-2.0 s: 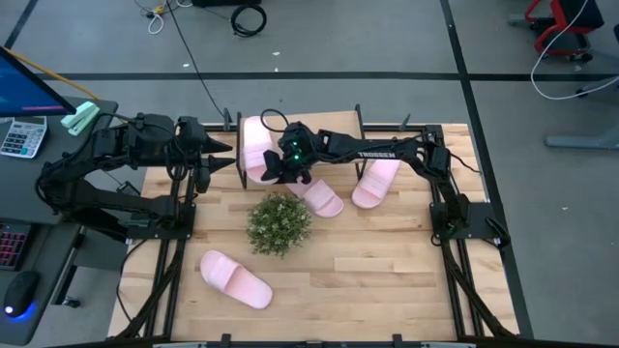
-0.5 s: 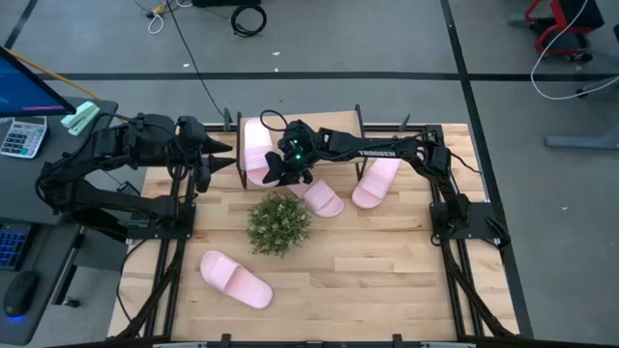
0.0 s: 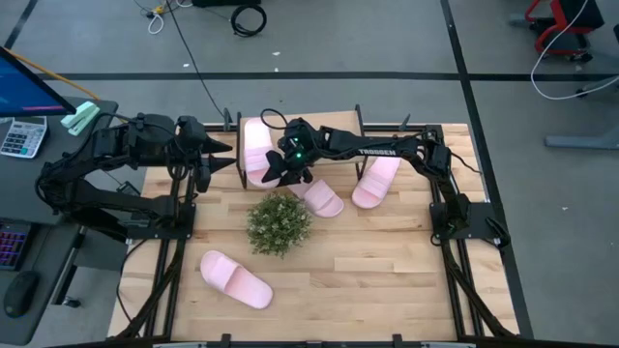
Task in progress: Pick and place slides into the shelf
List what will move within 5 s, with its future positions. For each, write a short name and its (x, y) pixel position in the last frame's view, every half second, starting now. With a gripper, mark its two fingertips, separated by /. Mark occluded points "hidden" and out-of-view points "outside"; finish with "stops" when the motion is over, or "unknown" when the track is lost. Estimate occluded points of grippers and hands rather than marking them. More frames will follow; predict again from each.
robot's left gripper: (232, 149)/(236, 160) (232, 148)/(236, 159) (232, 148)/(236, 159) (231, 145)/(235, 156) (230, 143)/(236, 154) (234, 167)/(239, 177) (236, 168)/(239, 178) (237, 166)/(242, 174) (239, 163)/(245, 170) (243, 164)/(249, 171) (247, 165)/(253, 172)
robot's right gripper: (261, 180)/(274, 185) (262, 181)/(274, 186) (267, 180)/(279, 184) (273, 178)/(285, 181) (312, 176)/(326, 172) (347, 185)/(359, 184) (352, 177)/(366, 176) (353, 204)/(363, 192) (366, 212)/(376, 198) stops

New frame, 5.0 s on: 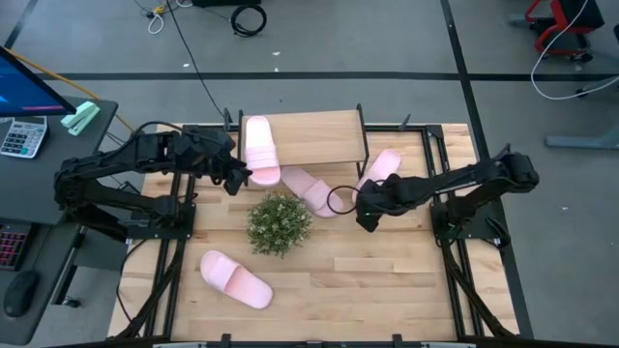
pink slide sandal: (377, 179) (377, 179) (377, 179) (378, 179) (379, 179) (384, 173) (392, 164) (399, 155) (367, 148) (334, 141) (304, 135)
robot's right gripper: (366, 208)/(377, 194) (370, 204)/(379, 189) (371, 196)/(380, 181) (376, 194)/(384, 180) (378, 190)/(379, 189) (394, 187)/(394, 187) (420, 177)/(420, 177) (408, 143)/(408, 143) (379, 110)/(379, 110) (336, 120)/(336, 120) (312, 129)/(312, 128)

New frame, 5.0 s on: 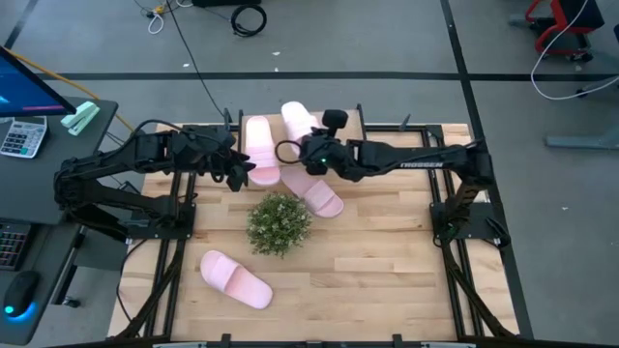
pink slide sandal: (304, 135) (296, 143) (291, 144) (292, 144) (293, 144) (294, 143) (295, 143) (295, 143) (292, 143) stops
robot's right gripper: (312, 129)/(312, 128) (303, 138)/(303, 138) (297, 147)/(297, 147) (299, 150)/(299, 150) (304, 150)/(304, 150) (304, 152)/(304, 152) (304, 149)/(304, 148) (307, 145)/(307, 145) (298, 152)/(298, 152) (293, 159)/(295, 151) (299, 159)/(301, 147)

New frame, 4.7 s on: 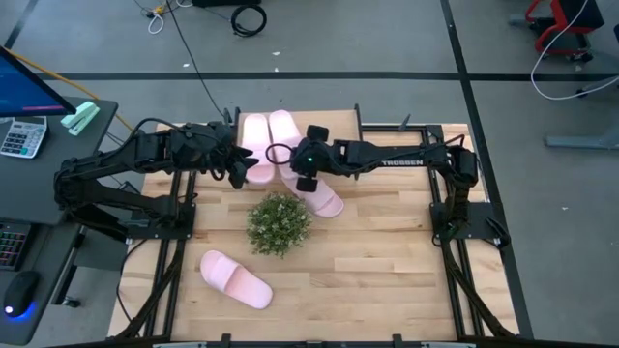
robot's left gripper: (253, 153)/(259, 160) (253, 153)/(259, 160) (252, 152)/(259, 159) (252, 152)/(258, 159) (250, 154)/(256, 162) (250, 163)/(255, 170) (250, 163)/(255, 170) (250, 164)/(255, 171) (237, 190)/(243, 196) (232, 211)/(239, 217) (230, 234)/(237, 241)
robot's right gripper: (295, 160)/(298, 150) (300, 159)/(302, 147) (297, 153)/(300, 139) (301, 152)/(304, 136) (331, 151)/(338, 137) (359, 185)/(369, 175) (362, 210)/(372, 203) stops

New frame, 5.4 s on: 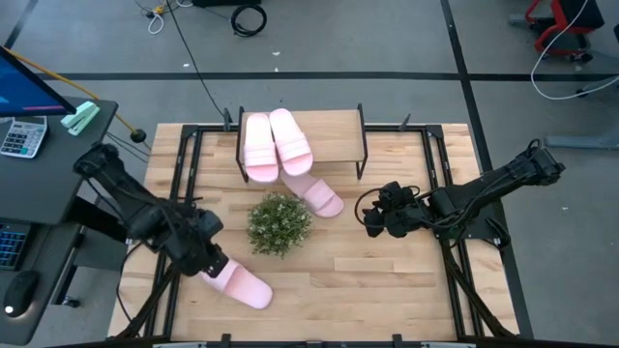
pink slide sandal: (236, 279) (236, 279) (236, 279) (236, 279) (236, 279) (236, 279) (236, 279) (235, 284) (224, 305) (231, 298) (242, 252)
robot's left gripper: (218, 252)/(224, 257) (210, 261)/(215, 266) (220, 284)/(224, 289) (207, 272)/(211, 278) (204, 259)/(208, 264) (209, 265)/(216, 271) (217, 272)/(221, 277) (220, 274)/(221, 276) (205, 301)/(205, 301) (211, 289)/(211, 290) (217, 244)/(217, 244)
robot's right gripper: (362, 211)/(372, 203) (354, 230)/(361, 220) (360, 271)/(358, 254) (334, 293)/(330, 275) (316, 299)/(313, 280) stops

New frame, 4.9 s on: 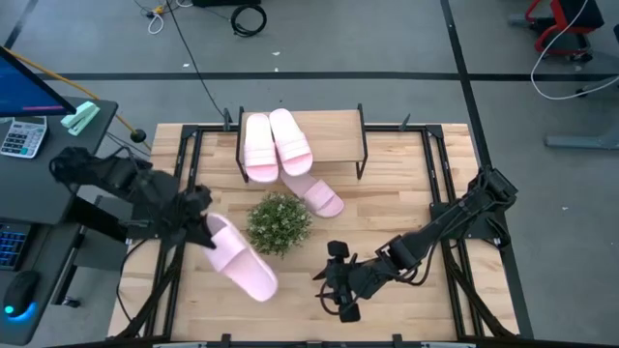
pink slide sandal: (239, 256) (264, 229) (280, 195) (300, 166) (319, 147) (324, 132) (328, 127) (329, 130) (326, 133) stops
robot's left gripper: (215, 248)/(215, 249) (243, 220)/(243, 221) (260, 180)/(259, 180) (279, 159)/(279, 159) (305, 131)/(304, 131) (306, 121)/(306, 121) (320, 113)/(320, 114) (313, 123)/(313, 123) (310, 125)/(310, 125) stops
robot's right gripper: (315, 298)/(313, 281) (315, 295)/(313, 279) (318, 285)/(316, 269) (354, 226)/(356, 210) (369, 203)/(372, 187) (375, 195)/(378, 179) (371, 171)/(377, 156) (367, 158)/(374, 144) (362, 150)/(369, 136) (359, 147)/(366, 133) (353, 151)/(359, 137)

